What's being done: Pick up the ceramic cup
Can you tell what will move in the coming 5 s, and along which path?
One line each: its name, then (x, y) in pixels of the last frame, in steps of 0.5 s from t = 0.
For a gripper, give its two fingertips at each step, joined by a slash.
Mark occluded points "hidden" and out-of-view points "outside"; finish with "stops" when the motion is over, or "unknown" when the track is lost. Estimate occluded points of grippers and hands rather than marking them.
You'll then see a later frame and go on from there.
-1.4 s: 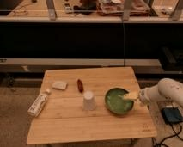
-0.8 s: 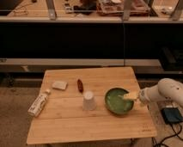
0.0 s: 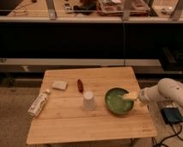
robot's right gripper: (139, 104)/(123, 98) (137, 101)/(122, 97) (128, 90)/(112, 91) (126, 89)/(110, 92) (123, 82)/(108, 90) (108, 82)/(94, 95) (98, 82)/(83, 95) (95, 83)/(81, 94) (94, 90)/(81, 101) (93, 93)/(81, 103) (90, 96)/(85, 101)

